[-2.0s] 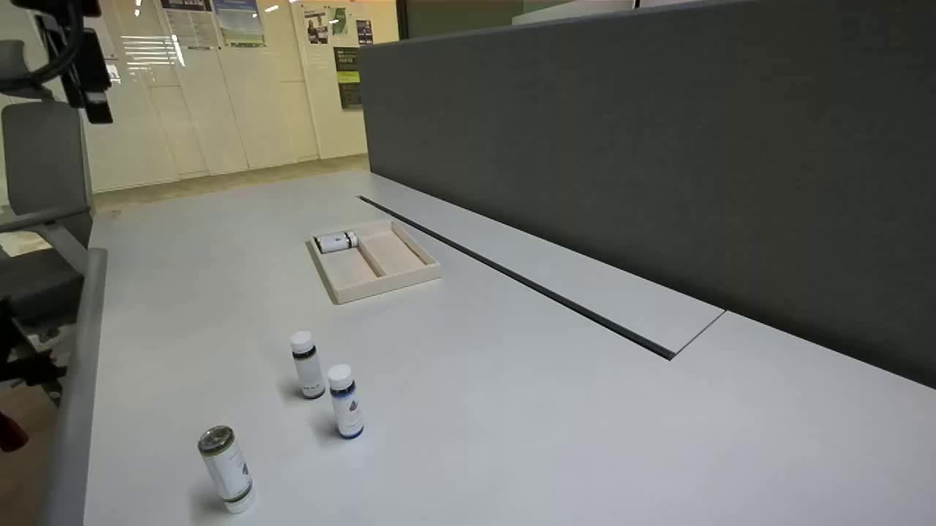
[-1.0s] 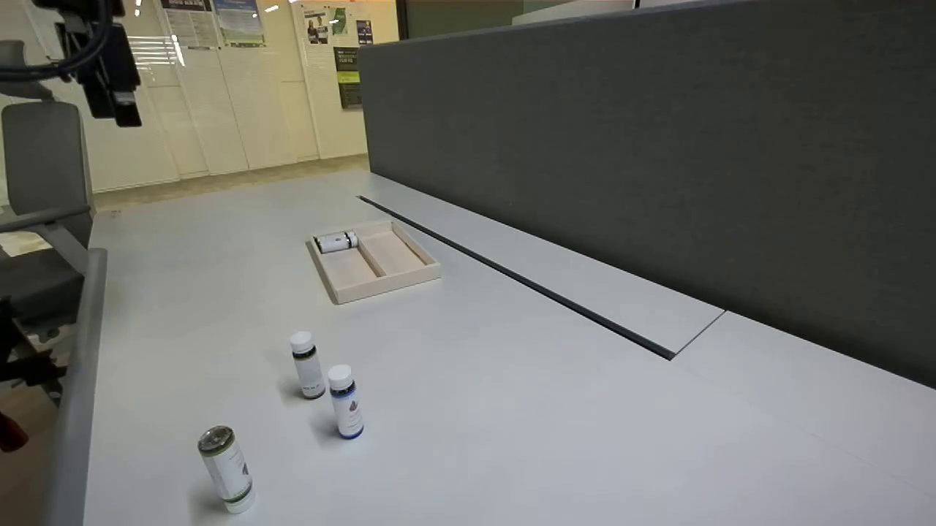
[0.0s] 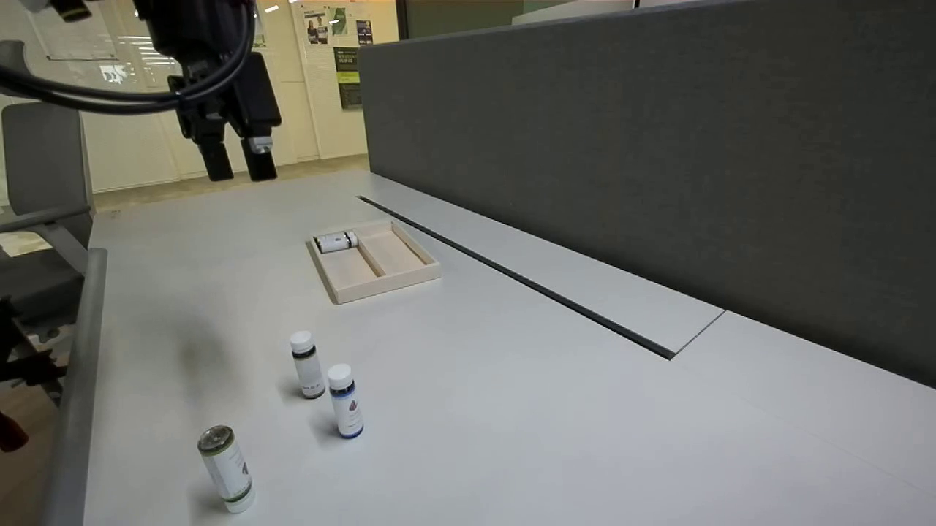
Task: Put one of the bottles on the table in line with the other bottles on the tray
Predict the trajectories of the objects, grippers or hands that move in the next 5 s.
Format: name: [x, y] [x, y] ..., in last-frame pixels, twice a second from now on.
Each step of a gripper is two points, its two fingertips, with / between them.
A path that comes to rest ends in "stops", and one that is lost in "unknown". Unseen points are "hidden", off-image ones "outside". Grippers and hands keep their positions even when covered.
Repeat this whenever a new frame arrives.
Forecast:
small white-capped bottle with white label: [307, 365] [307, 365] [307, 365] [307, 365] [307, 365] [307, 365] [312, 344] [333, 290] [339, 251] [346, 213] [352, 211]
gripper: [266, 178]/[225, 179] [276, 188]/[232, 188] [304, 283]/[254, 270] [328, 327]/[273, 312] [335, 348]/[281, 333] [324, 353]/[299, 346] [310, 346]/[296, 338] [354, 260]/[342, 253] [358, 189]/[348, 184] [354, 200]/[346, 196] [358, 200]/[349, 195]

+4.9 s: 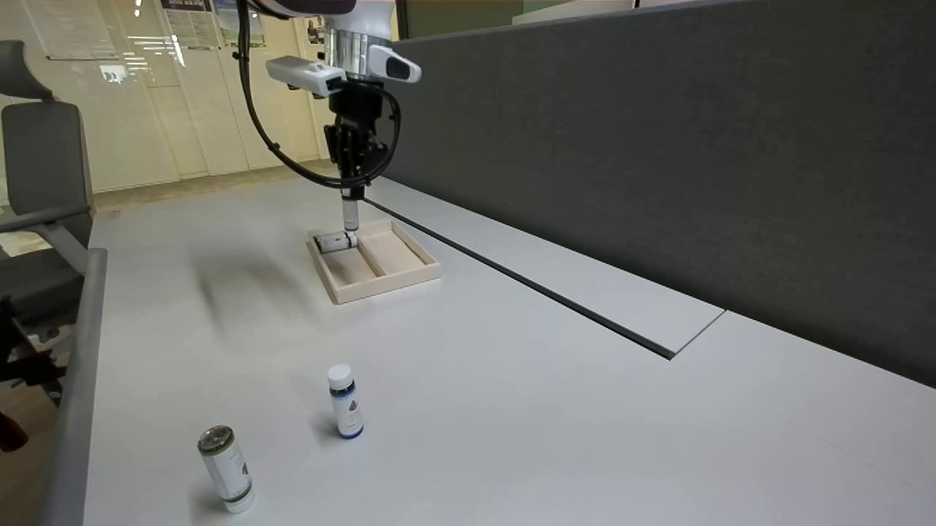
small white-capped bottle with white label: [350, 209] [357, 215] [342, 221] [341, 227] [339, 234] [339, 240] [350, 243] [350, 254] [351, 266] stops
gripper: [358, 200]/[349, 195] [366, 208]/[357, 203] [350, 218]/[342, 212] [349, 219]/[341, 213] [347, 231]/[340, 224] [347, 237]/[339, 229] [362, 239]/[341, 220] [373, 238]/[348, 216] [369, 238]/[347, 217] [362, 259]/[345, 235] [361, 279]/[353, 264]

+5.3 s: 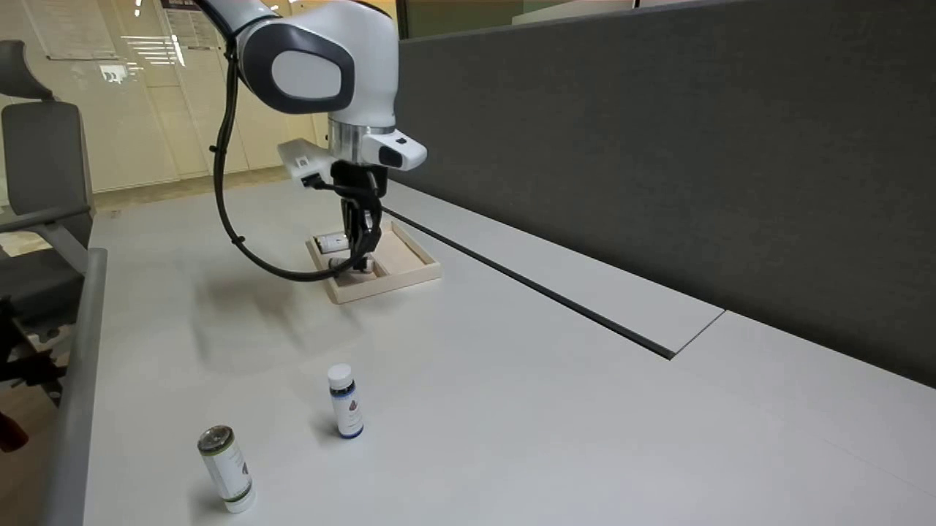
small white-capped bottle with white label: [351, 266] [351, 266] [350, 266] [348, 263] [345, 258] [343, 254] [341, 250] [341, 250] stops
gripper: [361, 269]/[358, 265] [352, 280]/[352, 280] [364, 276]/[363, 276] [369, 267]/[369, 266] [363, 261]/[363, 261] [353, 257]/[353, 257] [348, 251]/[348, 250] [347, 251]/[347, 250] [352, 262]/[352, 261] [348, 255]/[347, 254] [343, 243]/[343, 243]

